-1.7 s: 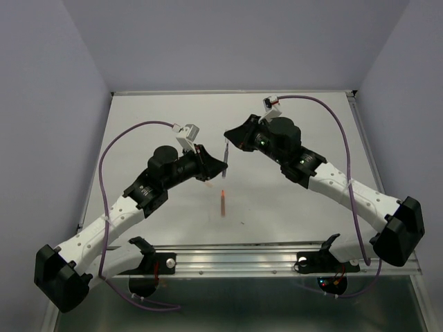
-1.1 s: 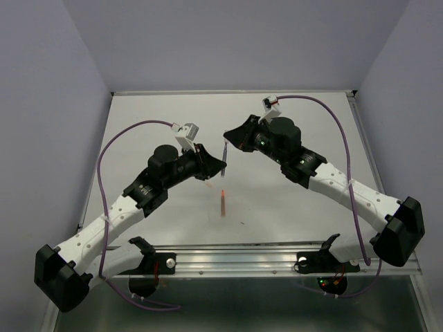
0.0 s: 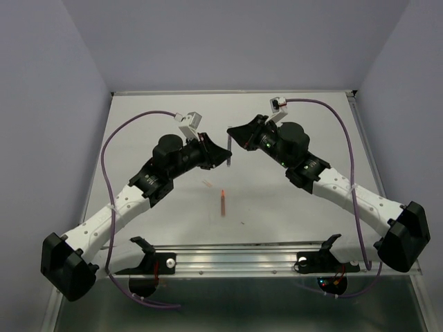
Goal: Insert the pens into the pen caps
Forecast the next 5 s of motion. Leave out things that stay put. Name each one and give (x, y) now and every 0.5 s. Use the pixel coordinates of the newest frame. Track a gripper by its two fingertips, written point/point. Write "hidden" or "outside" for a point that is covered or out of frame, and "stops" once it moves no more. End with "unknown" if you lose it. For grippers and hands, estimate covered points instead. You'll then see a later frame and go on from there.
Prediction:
grey-purple highlighter pen: (229, 149) (229, 147) (227, 145) (226, 145) (223, 145) (227, 145) (235, 145) (259, 137) (269, 137) (273, 140) (273, 140)
translucent purple pen cap: (230, 132) (230, 130) (228, 129) (228, 129) (221, 129) (227, 129) (234, 129) hidden hidden hidden hidden
robot's left gripper: (227, 150)/(229, 150) (228, 146)/(230, 147) (224, 145)/(227, 145) (224, 146)/(226, 147) (223, 147)/(225, 148) (227, 147)/(229, 148) (229, 149)/(233, 149) (204, 149)/(225, 146) (186, 164)/(208, 156) (185, 169)/(206, 160) (185, 171)/(207, 163)
robot's right gripper: (226, 132)/(228, 132) (227, 132)/(229, 131) (224, 131)/(226, 131) (224, 132)/(226, 132) (217, 130)/(219, 130) (219, 140)/(228, 138) (225, 142)/(227, 142) (262, 126)/(265, 126) (269, 132)/(271, 132) (273, 136)/(277, 136) (271, 136)/(279, 136)

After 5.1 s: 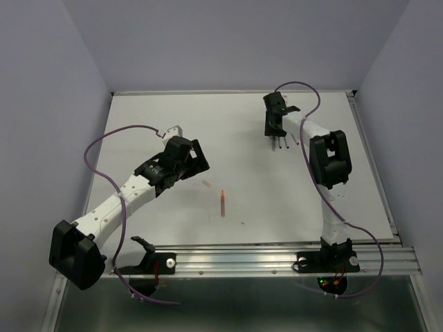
orange highlighter pen: (223, 203) (223, 203) (223, 203) (223, 203) hidden hidden hidden hidden hidden (248, 189) (235, 186)
translucent orange pen cap: (207, 183) (207, 183) (207, 183) (207, 183) (207, 183) (207, 183) (207, 183) (207, 183) (206, 184) hidden (213, 154)
robot's left gripper: (186, 171)/(207, 163) (186, 174)/(207, 165) (170, 182)/(189, 170) (171, 185)/(189, 173) (172, 184)/(190, 172) (175, 185)/(194, 173) (191, 184)/(208, 175) (197, 186)/(210, 179) (204, 183)/(205, 182) (208, 162)/(210, 161) (211, 151)/(213, 149)
robot's right gripper: (271, 135)/(279, 135) (271, 131)/(293, 134) (222, 200)/(245, 193) (221, 206)/(236, 201) (221, 205)/(228, 202) (225, 204)/(225, 204) (253, 176)/(253, 176) (263, 178)/(263, 178) (266, 179)/(266, 179) (251, 191)/(251, 190) (236, 190)/(236, 190)

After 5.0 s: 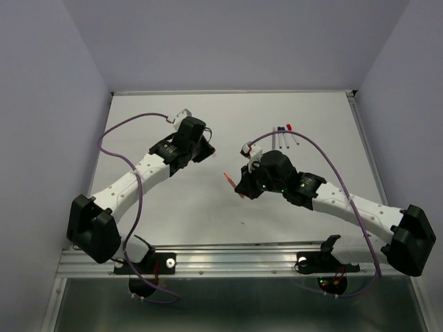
orange highlighter pen: (234, 185) (224, 177) (224, 173) (223, 170) (222, 168) (220, 162) (222, 152) (223, 141) (227, 137) (229, 134) (233, 125)
translucent orange pen cap: (213, 154) (213, 153) (212, 154) (212, 154) (212, 154) (213, 150) (215, 139) (216, 127) (222, 123) (224, 120) (229, 110)
robot's left gripper: (211, 151)/(213, 150) (212, 151)/(214, 149) (210, 151)/(212, 150) (210, 150)/(212, 149) (210, 151)/(212, 150) (211, 150)/(213, 148) (212, 142)/(214, 141) (216, 129)/(218, 128) (222, 124)/(224, 123) (223, 123)/(225, 122) (224, 120)/(231, 117)
robot's right gripper: (235, 189)/(235, 189) (225, 181)/(225, 181) (224, 177)/(225, 177) (223, 174)/(223, 174) (223, 173)/(223, 173) (222, 166)/(223, 166) (221, 156)/(221, 156) (224, 141)/(224, 141) (228, 137)/(229, 136) (230, 135)/(230, 135) (232, 129)/(232, 129)

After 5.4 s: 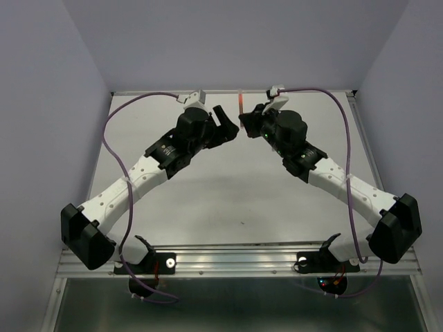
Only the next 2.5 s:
orange highlighter pen: (241, 111) (258, 122) (265, 130) (265, 137) stops
translucent orange pen cap: (240, 95) (258, 108) hidden hidden (267, 131) (267, 131)
robot's left gripper: (219, 134)/(237, 127) (182, 155)/(203, 145) (178, 167)/(198, 156) (182, 168)/(201, 157) (180, 167)/(200, 156) (165, 155)/(186, 143)
robot's right gripper: (241, 114)/(242, 114) (260, 118)/(261, 118) (261, 142)/(262, 142) (263, 140)/(266, 141) (259, 140)/(277, 141) (295, 125)/(319, 135)

